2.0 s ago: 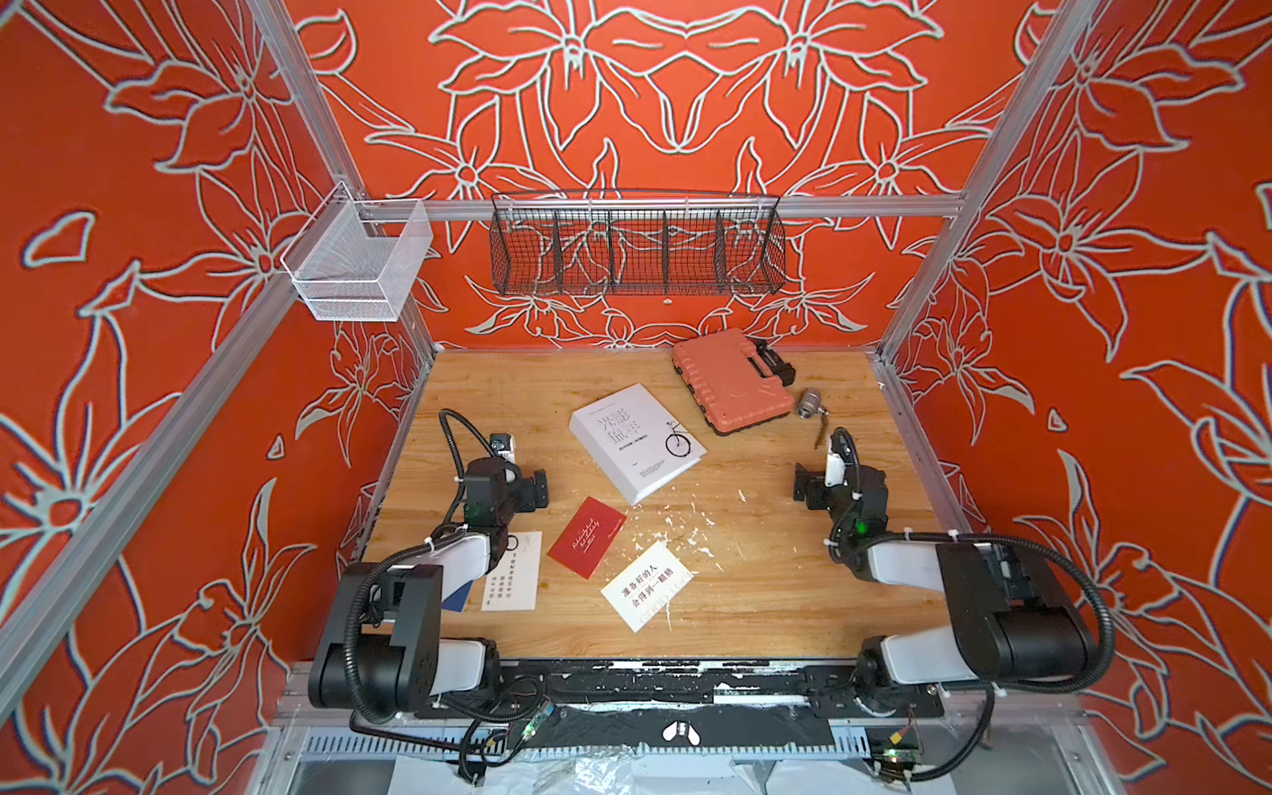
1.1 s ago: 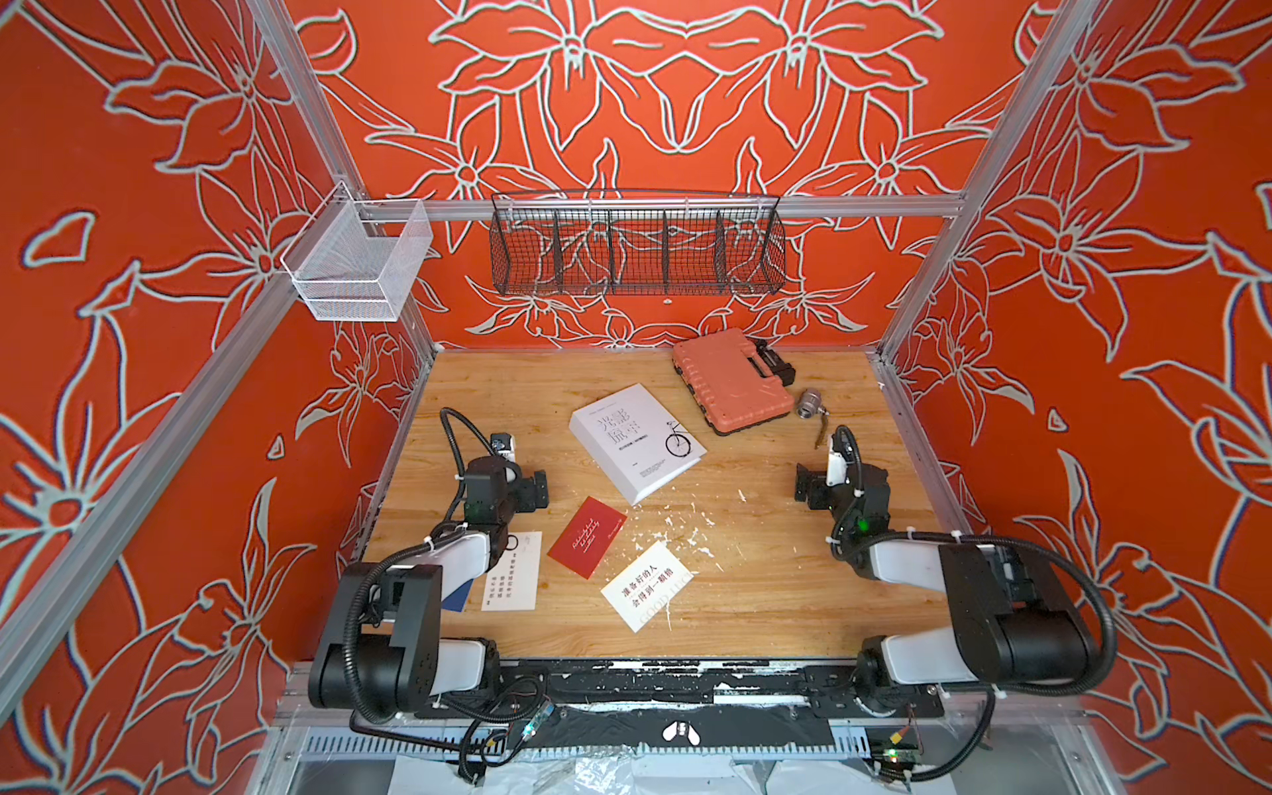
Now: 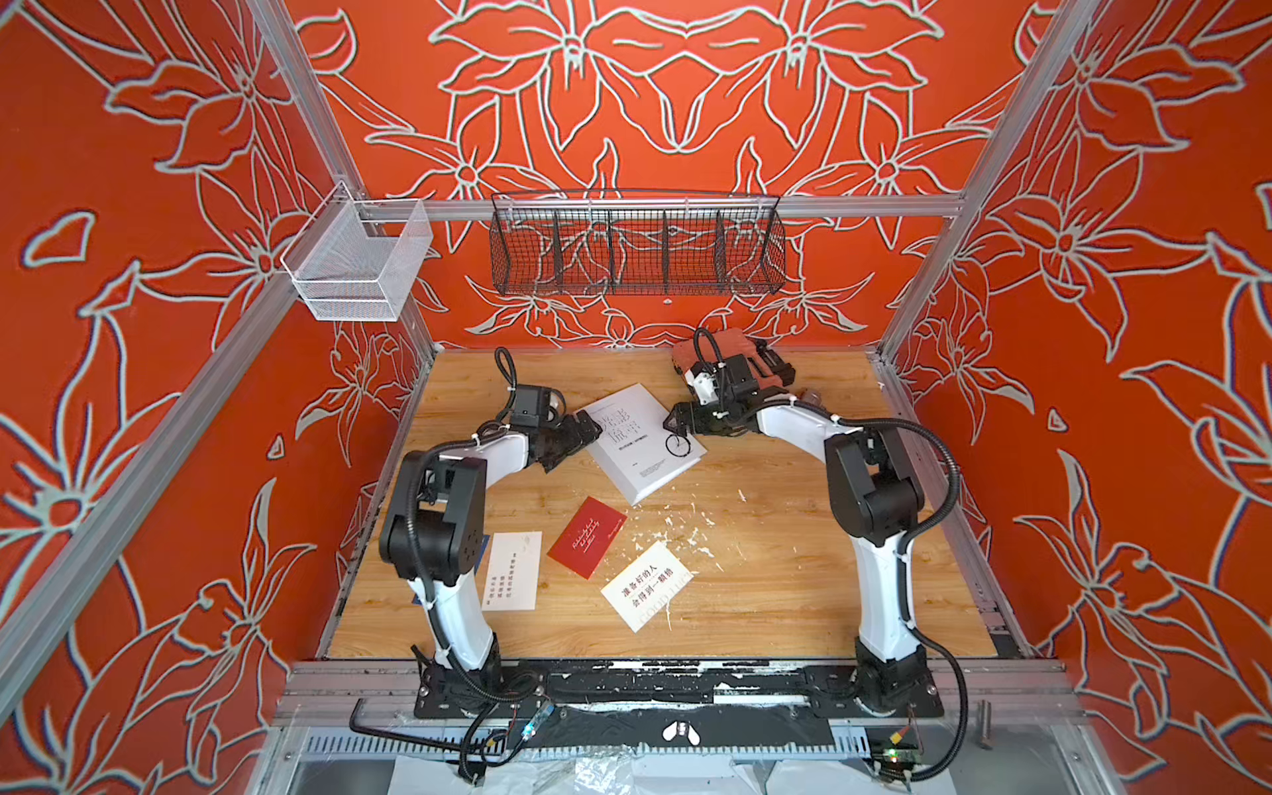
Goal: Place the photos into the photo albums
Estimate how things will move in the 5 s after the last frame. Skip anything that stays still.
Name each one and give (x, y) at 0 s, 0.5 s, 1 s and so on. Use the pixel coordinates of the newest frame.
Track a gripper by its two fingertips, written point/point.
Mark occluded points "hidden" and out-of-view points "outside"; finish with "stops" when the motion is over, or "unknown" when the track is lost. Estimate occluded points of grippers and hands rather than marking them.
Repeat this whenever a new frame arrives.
white photo album: (638, 441) (644, 439) (664, 447) (680, 467) (706, 485) (704, 485) (700, 481) (690, 477) (688, 473) (709, 482) (736, 482)
left gripper: (584, 411)/(600, 433) (604, 405)/(622, 425) (636, 425)/(652, 449) (656, 451)/(670, 477) (684, 473)/(694, 501) (684, 473)/(694, 501) (682, 473)/(692, 499) (678, 473)/(688, 499) (668, 466)/(684, 491) (686, 471)/(702, 499) (711, 473)/(727, 501)
right gripper: (672, 409)/(666, 427) (674, 425)/(666, 443) (690, 463)/(684, 483) (712, 489)/(704, 507) (737, 513)/(729, 529) (729, 509)/(723, 525) (728, 505)/(722, 519) (722, 497)/(718, 506) (716, 488)/(714, 496) (739, 500)/(737, 507) (767, 497)/(765, 503)

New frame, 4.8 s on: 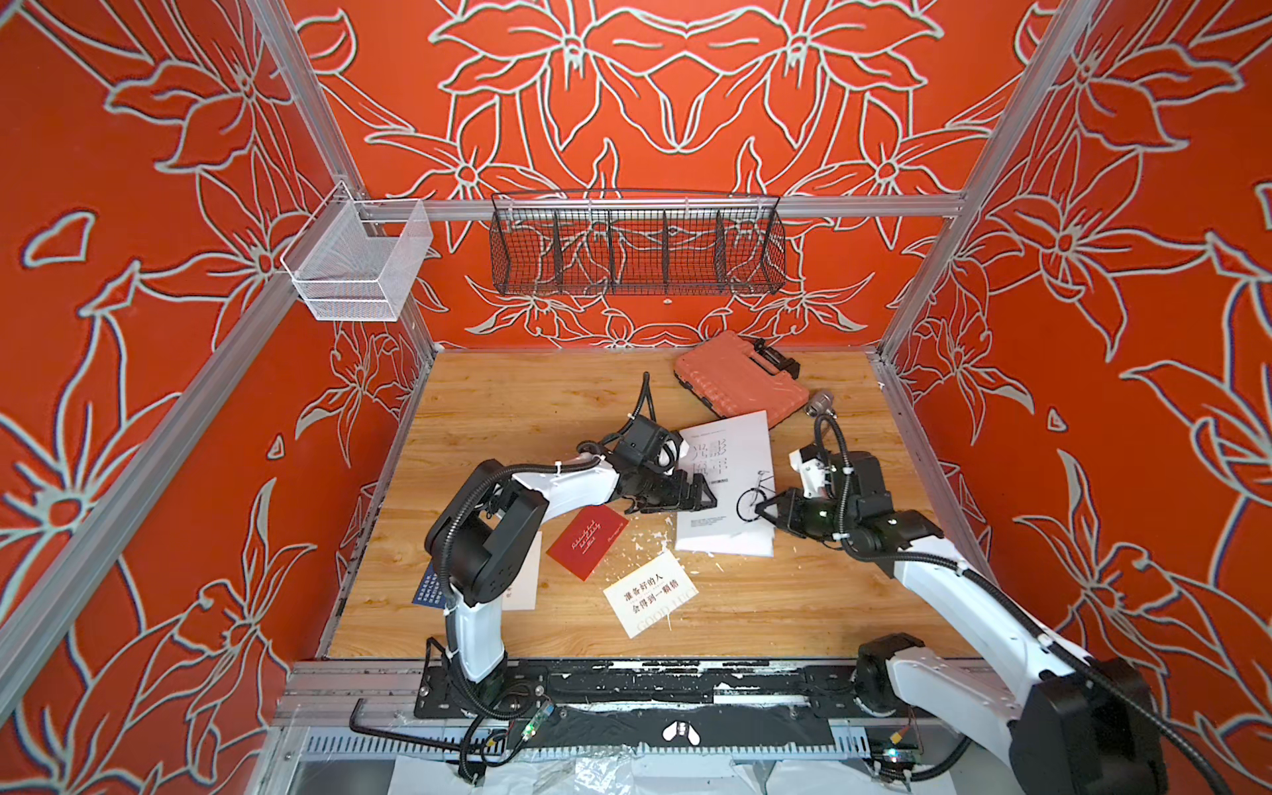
white photo album: (725, 487) (752, 475) (762, 473) (779, 471) (789, 469) (790, 470) (766, 483) (745, 493) stops
left gripper: (702, 475)/(718, 503) (725, 470)/(742, 498) (710, 450)/(725, 476) (729, 460)/(743, 487) (710, 448)/(728, 474) (676, 428)/(696, 450) (637, 414)/(657, 435) (610, 424)/(628, 447) (595, 460)/(612, 484) (571, 491)/(591, 514) (564, 504)/(584, 525)
right gripper: (757, 505)/(755, 511) (780, 485)/(778, 491) (790, 478)/(788, 484) (802, 475)/(800, 481) (806, 472)/(804, 479) (786, 473)/(785, 482) (726, 475)/(726, 486) (683, 472)/(683, 485) (665, 468)/(663, 484) (622, 474)/(618, 491) (616, 491)/(612, 509)

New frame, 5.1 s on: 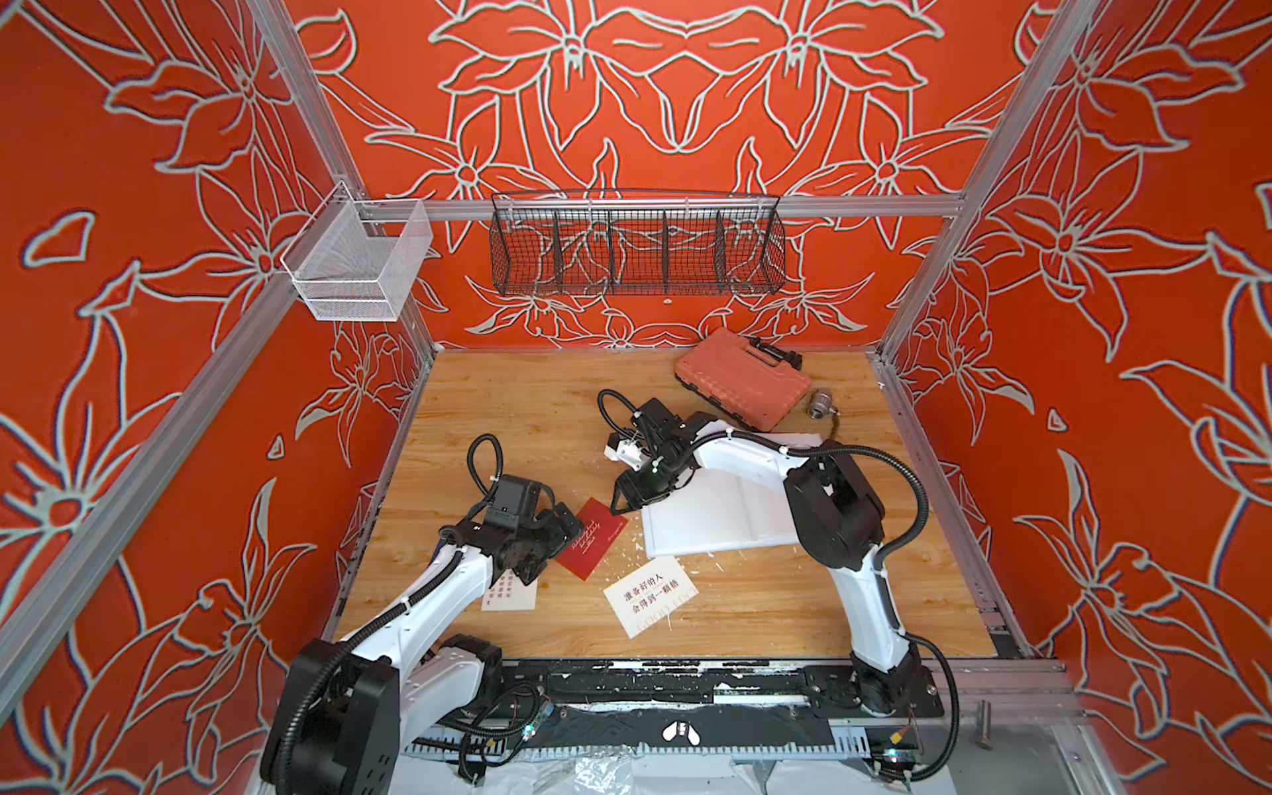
left gripper: (562, 505)/(582, 527) (562, 499)/(582, 525) (562, 497)/(582, 521) (560, 501)/(580, 525) (562, 499)/(582, 523) (562, 502)/(582, 524) (559, 503)/(580, 527) (561, 498)/(584, 520) (556, 503)/(584, 519) (548, 512)/(578, 521) (540, 519)/(570, 523)

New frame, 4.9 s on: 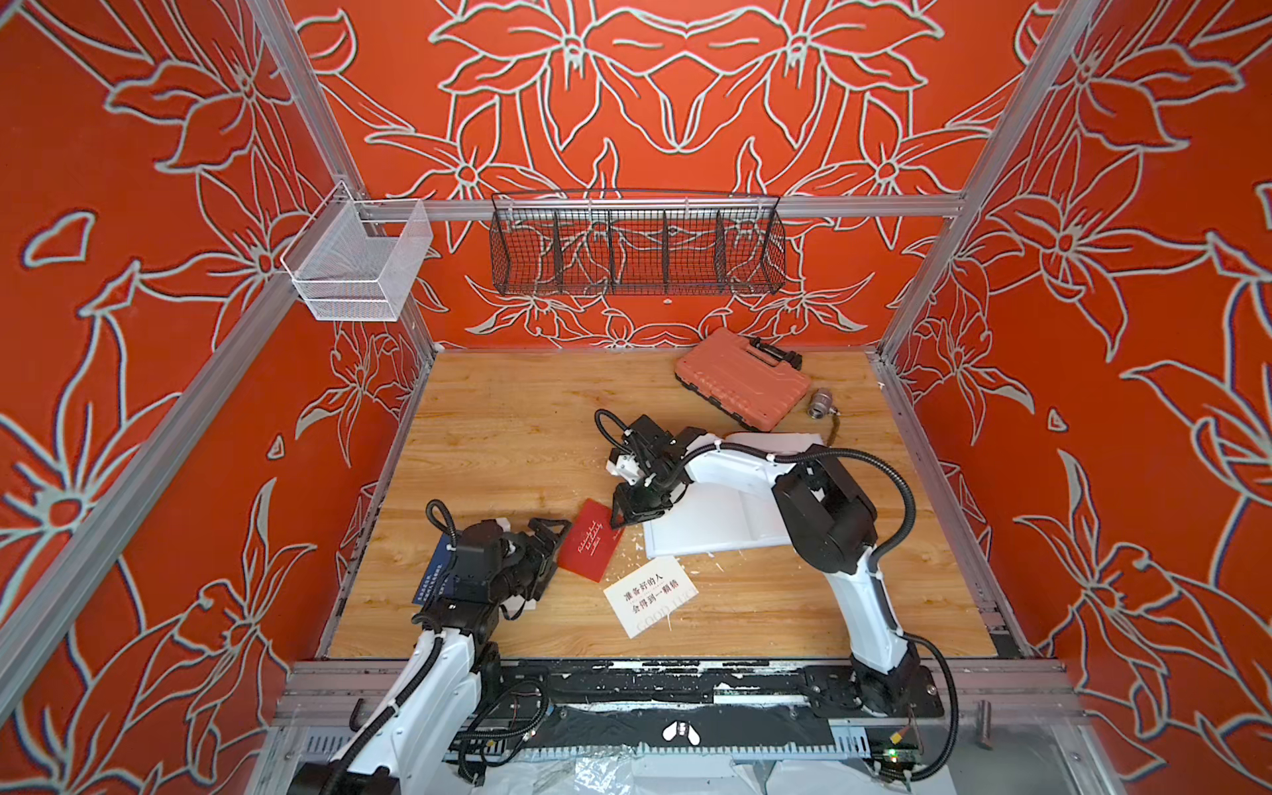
red photo card: (590, 539) (586, 541) (588, 539) (595, 512) (602, 485) (628, 473) (654, 460) (677, 456) (694, 464) (730, 483) (766, 499)
left gripper: (539, 521)/(568, 525) (545, 511)/(576, 517) (562, 529)/(574, 533) (570, 503)/(578, 508) (578, 477)/(582, 483) (602, 462)/(605, 468) (626, 448)/(628, 454) (639, 432)/(646, 443) (636, 413)/(658, 437) (646, 443)/(665, 469) (656, 477)/(670, 503)
right gripper: (614, 511)/(612, 527) (612, 511)/(610, 527) (612, 511)/(610, 527) (632, 474)/(626, 495) (652, 437)/(642, 463) (669, 434)/(660, 455) (687, 431)/(679, 446) (702, 435)/(695, 445) (711, 448)/(709, 455) (746, 467)/(743, 474) (782, 481)/(778, 489)

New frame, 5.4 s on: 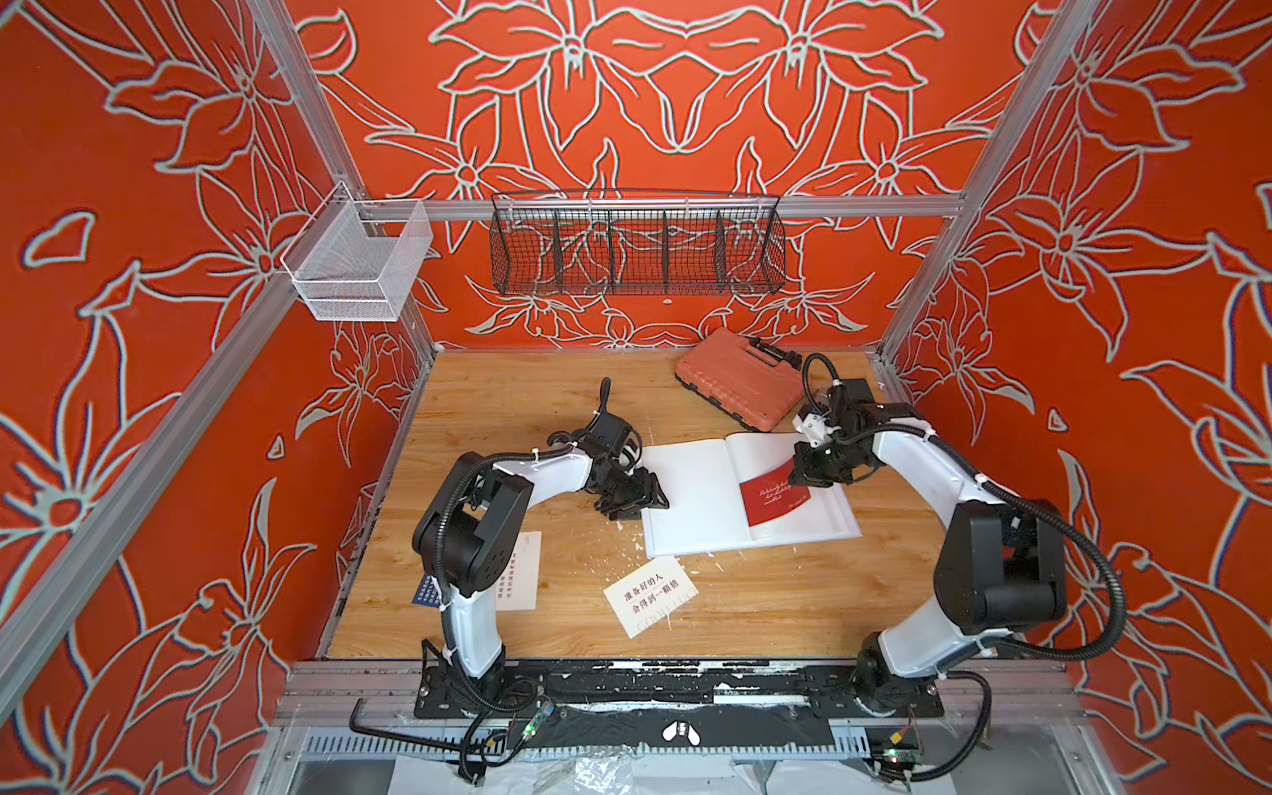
red photo card: (775, 491) (773, 490) (768, 495) (764, 498) (761, 499) (757, 504) (746, 510) (740, 511) (738, 511) stops
right gripper: (793, 475)/(789, 481) (791, 471)/(789, 479) (782, 472)/(781, 480) (773, 473)/(774, 481) (767, 475)/(769, 483) (762, 480)/(764, 488) (755, 488)/(757, 495) (751, 492)/(752, 500) (749, 495)/(749, 503) (744, 498)/(745, 506) (733, 499)/(734, 507)

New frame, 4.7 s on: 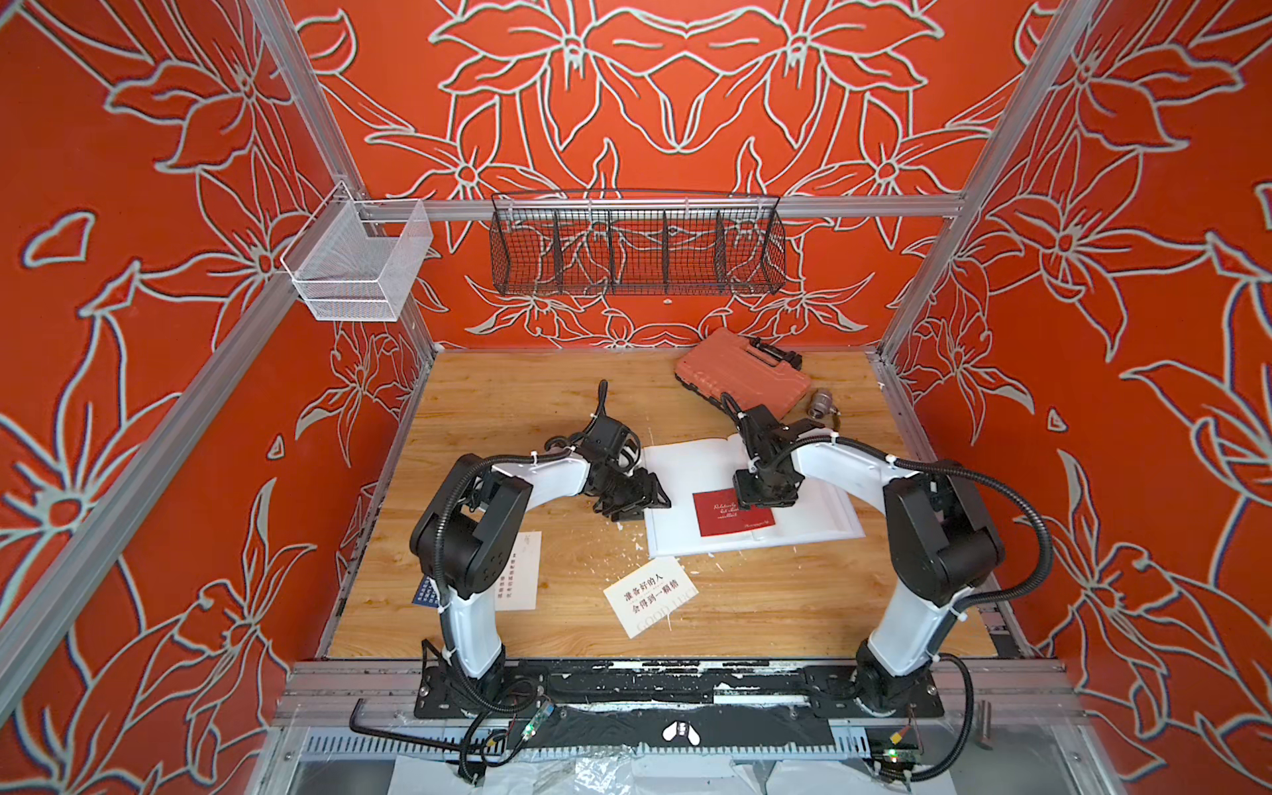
red photo card: (733, 511) (724, 511) (721, 511) (714, 515) (707, 517) (704, 517) (704, 517) (704, 517) (704, 517) (704, 517) hidden
left gripper: (658, 477)/(672, 505) (658, 477)/(672, 505) (658, 477)/(672, 505) (658, 477)/(672, 505) (659, 477)/(673, 505) (656, 479)/(670, 507) (637, 488)/(652, 517) (618, 497)/(634, 527) (617, 523)/(632, 555) (615, 535)/(630, 568) (612, 526)/(630, 557)
right gripper: (739, 499)/(739, 507) (729, 499)/(730, 507) (724, 499)/(727, 508) (714, 500)/(718, 510) (711, 500)/(717, 512) (712, 500)/(719, 514) (704, 503)/(706, 520) (696, 507)/(694, 527) (688, 537)/(687, 556) (679, 556)/(678, 576) (668, 559)/(664, 579)

